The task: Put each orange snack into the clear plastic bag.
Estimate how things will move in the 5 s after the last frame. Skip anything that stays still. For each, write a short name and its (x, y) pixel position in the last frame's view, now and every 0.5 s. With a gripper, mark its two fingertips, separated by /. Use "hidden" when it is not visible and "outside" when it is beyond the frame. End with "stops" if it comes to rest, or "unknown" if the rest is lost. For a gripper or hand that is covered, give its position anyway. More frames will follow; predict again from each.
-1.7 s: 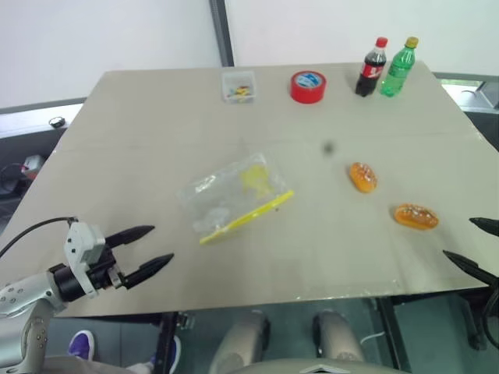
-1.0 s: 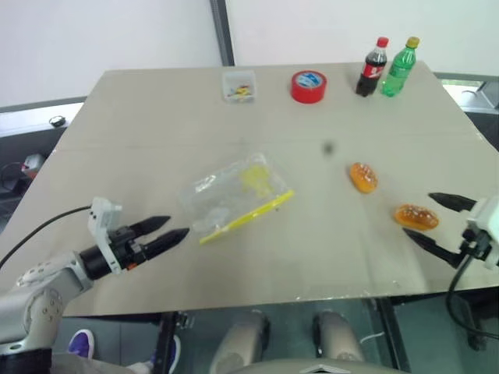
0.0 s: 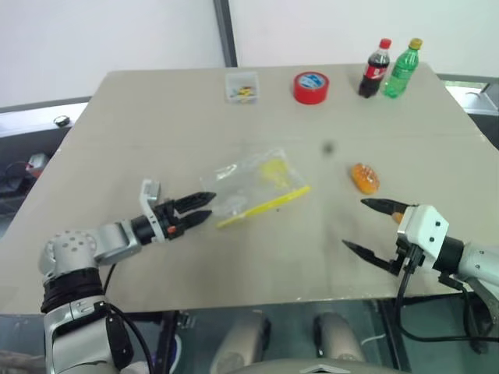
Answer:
clear plastic zip bag: (253, 187) (265, 184) (276, 182) (277, 175) (275, 167) (280, 160) (292, 149) (291, 146) (290, 146) (291, 150) (286, 146)
orange bread roll: (365, 178) (368, 180) (371, 182) (366, 179) (358, 177) (355, 176) (353, 176) (352, 175) (350, 174) (351, 175) hidden
orange bread roll: (415, 217) (420, 221) (426, 224) (419, 220) (410, 215) (409, 215) (406, 214) (405, 213) hidden hidden hidden
left gripper: (217, 194)/(212, 211) (235, 188)/(230, 208) (253, 182)/(247, 206) (260, 181)/(256, 196) (264, 180)/(262, 185) (259, 169)/(262, 178) (249, 150)/(263, 169) (270, 144)/(284, 169) (284, 148)/(294, 165) (288, 150)/(290, 153) (275, 151)/(278, 155)
right gripper: (360, 200)/(342, 240) (361, 196)/(340, 235) (361, 192)/(338, 231) (345, 180)/(325, 214) (325, 166)/(308, 196) (321, 147)/(309, 170) (322, 132)/(318, 141) (316, 129)/(315, 132) (310, 129)/(308, 132) (313, 139)/(311, 142) (299, 147)/(298, 150)

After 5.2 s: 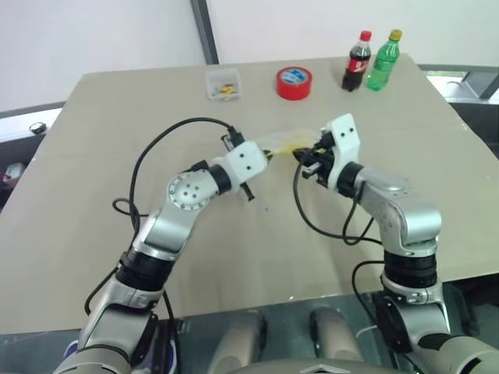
clear plastic zip bag: (284, 145) (278, 156) (273, 168) (270, 160) (266, 151) (271, 151) (260, 153) (265, 158) (268, 173) (263, 170) (261, 168)
orange bread roll: hidden hidden (345, 171) (346, 171) (349, 171) (309, 170) (287, 163) (288, 163) (287, 172) (272, 164) (276, 168)
left gripper: (271, 151)/(273, 155) (268, 163)/(270, 167) (265, 175)/(267, 179) (259, 171)/(261, 174) (252, 163)/(254, 166) (255, 159)/(257, 162) (261, 184)/(263, 187) (262, 190)/(263, 193) (267, 190)/(268, 194) (265, 192)/(266, 196) (266, 185)/(267, 189)
right gripper: (294, 150)/(293, 153) (292, 161)/(289, 167) (289, 171)/(285, 181) (317, 165)/(306, 180) (347, 162)/(334, 178) (314, 163)/(301, 176) (286, 164)/(278, 172) (285, 166)/(279, 173) (287, 175)/(280, 183) (268, 168)/(263, 174) (280, 172)/(271, 182)

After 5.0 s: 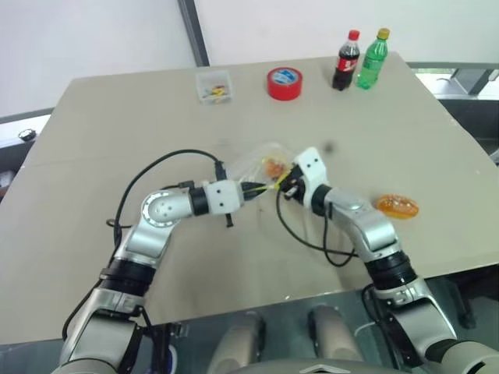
clear plastic zip bag: (261, 168) (261, 171) (271, 168) (273, 167) (273, 168) (271, 169) (262, 174) (254, 177) (255, 183) (261, 180) (265, 178)
orange bread roll: (276, 168) (274, 175) (279, 176) (281, 177) (281, 177) (279, 177) (272, 176) (263, 178) (254, 184) stops
orange bread roll: (397, 206) (400, 207) (406, 212) (419, 211) (427, 211) (363, 194) (307, 189) (280, 189) (271, 187) (271, 182) (271, 180)
left gripper: (266, 185)/(267, 189) (261, 186)/(262, 190) (257, 175)/(258, 179) (256, 177)/(257, 181) (255, 180)/(257, 184) (256, 182)/(258, 185) (257, 190)/(259, 194) (257, 197)/(258, 201) (258, 201)/(259, 205) (251, 186)/(253, 190) (247, 178)/(249, 182)
right gripper: (280, 172)/(271, 182) (285, 168)/(270, 187) (376, 177)/(356, 204) (404, 189)/(387, 210) (422, 199)/(409, 214) (357, 182)/(348, 194) (303, 180)/(295, 191) (278, 184)/(270, 195) (264, 183)/(257, 195) (281, 174)/(270, 198) (302, 164)/(291, 192)

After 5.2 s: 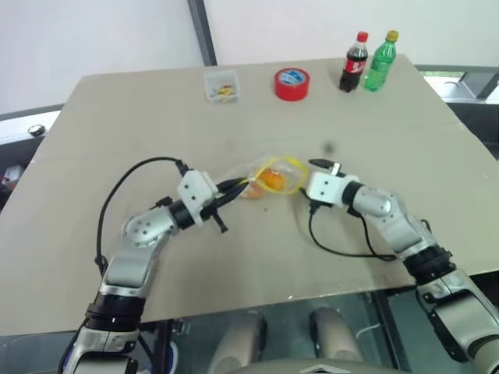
clear plastic zip bag: (266, 178) (266, 176) (293, 139) (303, 166) (298, 179) (283, 176) (271, 165) (273, 166) (279, 161) (287, 156) (291, 171)
orange bread roll: (253, 187) (257, 184) (291, 151) (303, 178) (300, 191) (285, 190) (272, 176) (273, 176) (273, 171) (274, 163) (279, 172)
orange bread roll: (271, 179) (273, 176) (305, 144) (320, 174) (308, 192) (292, 193) (284, 181) (286, 180) (291, 173) (294, 157) (299, 164)
left gripper: (247, 178)/(249, 182) (246, 179)/(249, 183) (258, 121)/(260, 125) (264, 164)/(265, 168) (270, 166)/(272, 170) (256, 156)/(257, 160) (237, 139)/(239, 143) (239, 140)/(241, 144) (242, 138)/(245, 142) (254, 148)/(257, 152) (270, 173)/(272, 177)
right gripper: (309, 161)/(299, 188) (299, 167)/(298, 170) (346, 109)/(344, 113) (361, 164)/(358, 173) (322, 163)/(315, 190) (318, 155)/(310, 179) (343, 154)/(331, 174) (315, 170)/(303, 185) (320, 160)/(318, 163) (358, 142)/(353, 149) (310, 170)/(306, 186)

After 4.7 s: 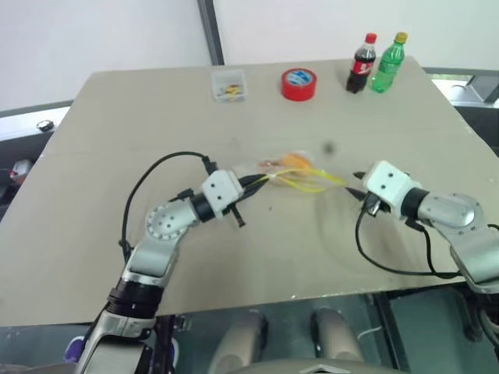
clear plastic zip bag: (292, 171) (290, 171) (288, 171) (287, 170) (287, 170) (288, 171) (287, 169) (285, 148) (284, 151) (280, 175) (278, 176)
orange bread roll: (277, 171) (281, 173) (281, 172) (280, 172) (279, 173) (279, 174) (276, 173) (269, 157) (268, 154) (270, 171) (273, 175)
orange bread roll: (297, 163) (301, 165) (299, 164) (299, 164) (299, 165) (299, 165) (297, 165) (289, 156) (287, 154) (291, 165) (295, 167)
left gripper: (267, 175)/(270, 178) (272, 172)/(274, 176) (271, 171)/(272, 175) (270, 171)/(272, 175) (270, 172)/(271, 176) (269, 173)/(271, 177) (263, 169)/(265, 173) (255, 126)/(257, 130) (259, 143)/(261, 147) (260, 189)/(261, 194) (255, 184)/(256, 188)
right gripper: (352, 174)/(345, 187) (282, 168)/(281, 185) (275, 169)/(275, 173) (274, 169)/(274, 173) (273, 170)/(273, 175) (280, 172)/(280, 176) (315, 168)/(315, 172) (356, 131)/(355, 135) (361, 132)/(351, 149) (345, 165)/(333, 193) (336, 164)/(328, 195)

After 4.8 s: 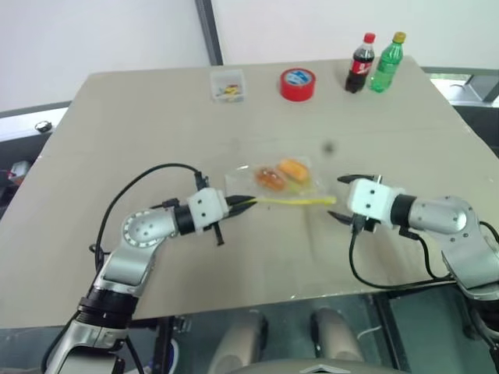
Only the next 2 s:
clear plastic zip bag: (277, 182) (281, 166) (285, 150) (291, 166) (296, 190)
orange bread roll: (270, 178) (279, 171) (288, 164) (290, 167) (290, 178)
orange bread roll: (293, 170) (299, 162) (304, 154) (310, 159) (316, 172)
left gripper: (256, 197)/(257, 202) (253, 164)/(255, 168) (250, 131)/(253, 135) (238, 161)/(247, 180) (225, 203)/(241, 236)
right gripper: (337, 178)/(327, 211) (335, 143)/(328, 171) (334, 108)/(328, 131) (355, 144)/(343, 170) (372, 190)/(352, 224)

